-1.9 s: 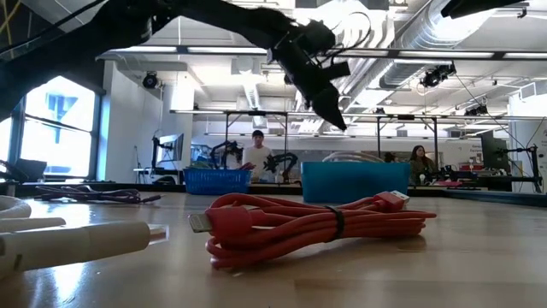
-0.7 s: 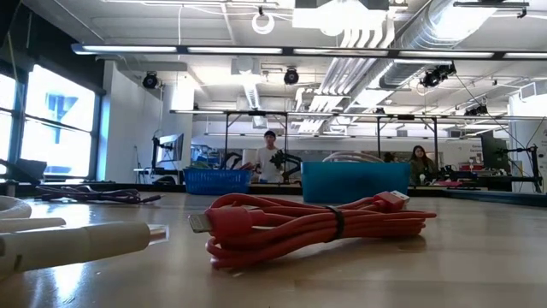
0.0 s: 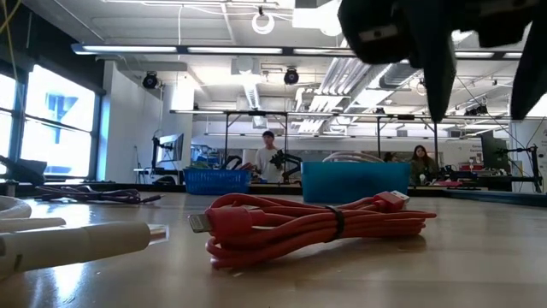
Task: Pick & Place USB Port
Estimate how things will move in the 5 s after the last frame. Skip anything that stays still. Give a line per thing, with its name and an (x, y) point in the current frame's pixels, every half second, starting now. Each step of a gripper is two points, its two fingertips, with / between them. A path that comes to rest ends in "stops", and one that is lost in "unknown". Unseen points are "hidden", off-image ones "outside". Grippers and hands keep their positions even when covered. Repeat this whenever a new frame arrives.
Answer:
red USB cable bundle: (309, 228) (309, 228) (304, 228) (304, 173) (304, 118) hidden hidden hidden hidden hidden hidden
robot's right gripper: (508, 105)/(439, 108) (406, 127)/(359, 119) (380, 214)/(341, 198) (347, 241)/(328, 232) (321, 170)/(318, 168) outside outside outside outside outside outside

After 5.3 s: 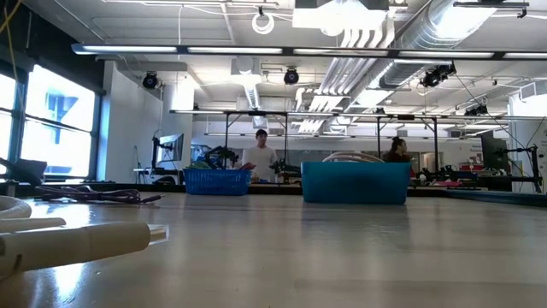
red USB cable bundle: hidden hidden (254, 66) (236, 118) (230, 140) (228, 152) (228, 162) (229, 167) stops
robot's left gripper: outside outside (259, 78)/(259, 79) (235, 120)/(235, 121) (233, 146)/(233, 146) (231, 155)/(231, 155) (226, 166)/(229, 167) (247, 136)/(250, 138) (228, 97)/(219, 89) (185, 128)/(178, 131) (109, 154)/(93, 149)
robot's right gripper: outside outside outside outside (428, 5)/outside (428, 8)/outside (428, 9)/(429, 1) (428, 9)/(429, 1) (431, 14)/(431, 7) (433, 23)/(433, 16) (436, 61)/(435, 51)

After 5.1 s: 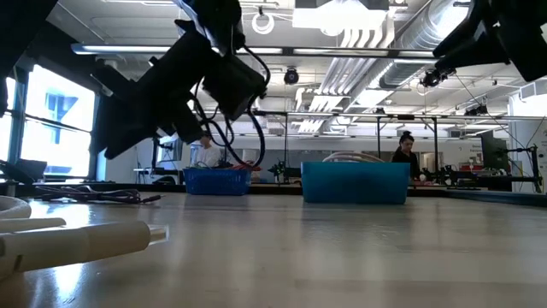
white coiled cable: (47, 237) (47, 237) (53, 239) (65, 242) (84, 245) (138, 222) (301, 115) (333, 91) (346, 78) (341, 74) (337, 98)
robot's left gripper: (106, 156)/(90, 151) (85, 175)/(58, 161) (47, 203)/outside (27, 213)/outside (29, 281)/outside (159, 214)/(158, 214) (303, 83)/(303, 83) (330, 88)/(329, 88) (351, 74)/(351, 74) (352, 74)/(351, 73) (297, 39)/(295, 43)
robot's right gripper: (436, 64)/(434, 53) (433, 60)/(432, 48) (427, 59)/(427, 52) outside/(416, 10) outside outside outside outside (404, 60)/(388, 41) (380, 61)/(375, 54) (371, 80)/(369, 76)

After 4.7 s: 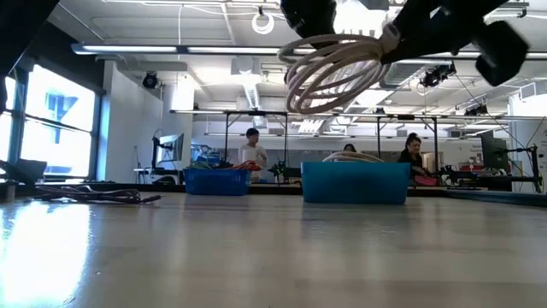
white coiled cable: (337, 71) (337, 116) (336, 135) (335, 144) (332, 157) stops
purple USB cable bundle: (94, 195) (94, 195) (94, 195) (94, 195) (94, 195) (94, 195) (94, 195) (94, 195) (94, 195) (94, 195) (115, 185)
robot's left gripper: (344, 64)/(343, 64) (269, 32)/(267, 36) (246, 31)/(243, 35) (246, 30)/(243, 34) (235, 52)/(229, 57) (221, 74)/(218, 76) (152, 107)/(151, 106) (95, 143)/(93, 142) (102, 176)/(96, 177) (97, 179)/(89, 178) (89, 197)/(79, 196)
robot's right gripper: (378, 62)/(374, 56) (362, 100)/(360, 96) (338, 111)/(338, 109) (346, 128)/(347, 126) (343, 125)/(343, 118) (360, 109)/(345, 116) (427, 99)/(389, 114) (433, 96)/(391, 108) (423, 92)/(382, 103) (413, 91)/(374, 100) (413, 91)/(374, 101)

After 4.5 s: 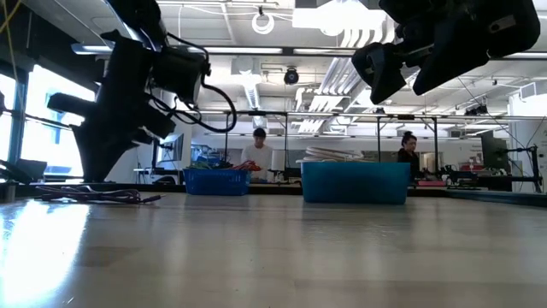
purple USB cable bundle: (94, 195) (115, 185) (136, 174) (157, 163) (213, 119) (226, 126) (228, 147) (229, 164) stops
robot's left gripper: (97, 179)/(89, 178) (89, 197)/(79, 196) (82, 206)/(80, 206) (159, 161)/(159, 161) (218, 101)/(218, 101) (231, 141)/(231, 141) (216, 167)/(216, 167) (220, 167)/(219, 168) (225, 144)/(224, 147) (260, 47)/(253, 47) (237, 20)/(235, 20)
robot's right gripper: (413, 91)/(374, 100) (413, 91)/(374, 101) (412, 90)/(374, 100) (415, 83)/(373, 91) (417, 46)/(375, 54) (423, 43)/(380, 51) (422, 46)/(380, 53) (411, 52)/(374, 58) (413, 75)/(375, 77) (413, 73)/(374, 75) (384, 72)/(356, 71)

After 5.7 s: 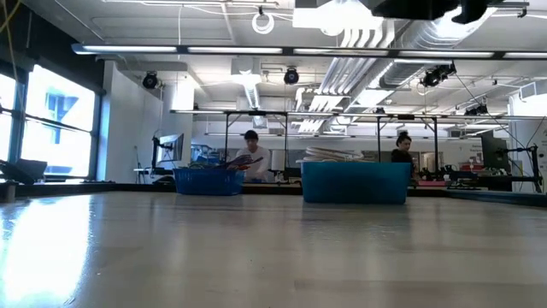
robot's left gripper: outside (149, 4)/(149, 4) (129, 18)/(129, 18) (136, 53)/(136, 53) (140, 72)/(140, 72) (143, 68)/(143, 68) (142, 73)/(142, 73) (142, 77)/(142, 77) stops
robot's right gripper: (369, 18)/(369, 18) outside outside (374, 10)/(374, 10) (383, 36)/(383, 36) (385, 55)/(385, 55) (393, 67)/(393, 67) (406, 68)/(406, 68) (418, 62)/(418, 62) (424, 64)/(424, 64) (426, 66)/(426, 66)

